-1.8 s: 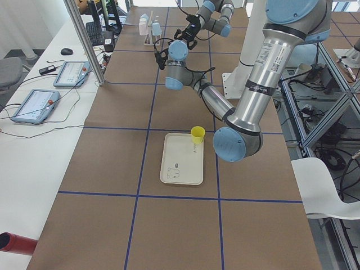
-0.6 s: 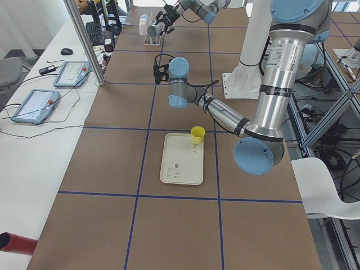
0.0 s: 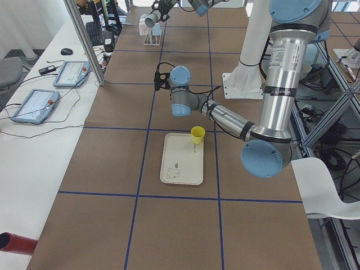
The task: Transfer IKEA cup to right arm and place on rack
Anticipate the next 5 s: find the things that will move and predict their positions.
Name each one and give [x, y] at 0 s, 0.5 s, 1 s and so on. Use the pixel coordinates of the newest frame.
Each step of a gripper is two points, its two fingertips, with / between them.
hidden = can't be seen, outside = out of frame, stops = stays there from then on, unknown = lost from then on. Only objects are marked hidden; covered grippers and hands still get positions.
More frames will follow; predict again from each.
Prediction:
grey cup: [152, 20] [154, 15] [157, 10] [159, 6] [158, 11] [156, 14] [156, 16] [156, 17] stops
robot's right gripper: [158, 22]/[152, 14] [161, 8]/[154, 2] [164, 3]/outside [163, 4]/[156, 1] [162, 8]/[156, 6] [160, 9]/[154, 9] [159, 10]/[153, 10] stops

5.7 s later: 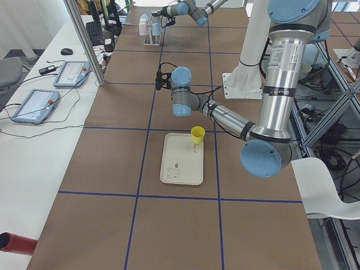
robot's left gripper: [173, 94]/[174, 79] [173, 94]/[174, 79] [173, 94]/[174, 79] [173, 94]/[174, 79] [174, 94]/[175, 79] [174, 96]/[176, 81] [171, 107]/[176, 92] [169, 125]/[177, 110] [169, 126]/[178, 113] [172, 119]/[181, 105] [181, 132]/[189, 119]
robot's right gripper: [159, 11]/[154, 14] [160, 13]/[154, 15] [160, 13]/[155, 16] [161, 13]/[154, 16] [160, 11]/[153, 13] [162, 13]/[153, 11] [164, 20]/[156, 13] [168, 26]/[160, 16] [169, 26]/[163, 18] [170, 27]/[164, 19] [171, 29]/[165, 21]

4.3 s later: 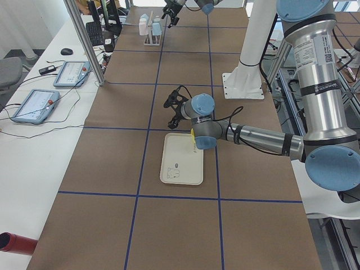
yellow cup: [197, 134] [197, 134] [197, 134] [197, 134] [197, 134] [197, 133] [192, 122] [183, 103] [176, 83] [174, 64] [173, 51]
robot's left gripper: [170, 123]/[179, 109] [176, 123]/[185, 110] [185, 139]/[193, 126] [190, 144]/[197, 131] [193, 143]/[199, 133] [196, 137]/[196, 137] [193, 134]/[193, 134] [183, 116]/[183, 116] [175, 85]/[175, 84] [177, 67]/[177, 67] [171, 54]/[171, 53]
robot's right gripper: [170, 27]/[164, 18] [170, 28]/[164, 20] [171, 29]/[165, 21] [171, 29]/[165, 21] [171, 30]/[165, 22] [171, 30]/[165, 22] [171, 31]/[165, 24] [170, 37]/[163, 30] [170, 42]/[162, 35] [170, 45]/[161, 39] [174, 52]/[166, 44]

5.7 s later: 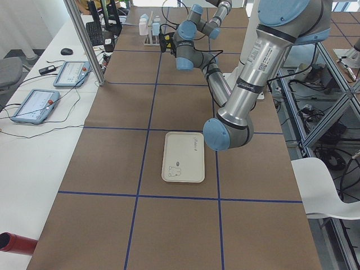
robot's left gripper: [173, 49]/[173, 48] [178, 49]/[178, 48] [181, 49]/[181, 48] [181, 48]/[181, 48] [180, 50]/[180, 50] [180, 51]/[180, 51] [181, 53]/[181, 52] [181, 53]/[181, 52] [181, 53]/[181, 52] [181, 53]/[181, 52] [181, 55]/[181, 48]
robot's right gripper: [185, 58]/[173, 54] [186, 57]/[174, 53] [186, 55]/[174, 51] [189, 54]/[176, 51] [190, 54]/[178, 51] [191, 53]/[178, 50] stops

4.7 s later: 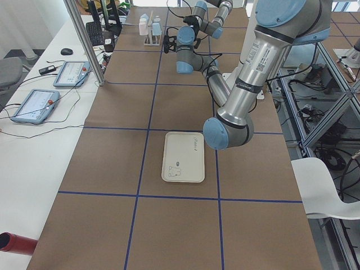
yellow cup: hidden hidden hidden [166, 39] [160, 26] [155, 12] [156, 4] [159, 2] [160, 4] [160, 6] [159, 9]
robot's left gripper: [181, 53]/[181, 52] [181, 57]/[181, 45] [175, 64]/[178, 49] [171, 75]/[176, 61] stops
robot's right gripper: [190, 53]/[181, 51] [189, 52]/[181, 51] [186, 52]/[178, 50] [173, 45]/[166, 42] [160, 24]/[153, 21] [158, 10]/[150, 5] outside outside outside outside/[157, 0] outside/[156, 2]

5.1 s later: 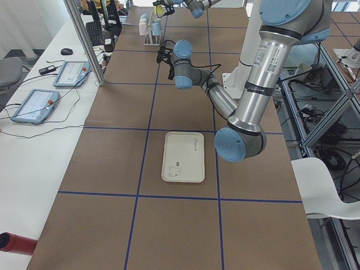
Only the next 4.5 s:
yellow cup: [159, 10] [158, 12] [158, 13] [158, 14] [158, 15] [157, 17] stops

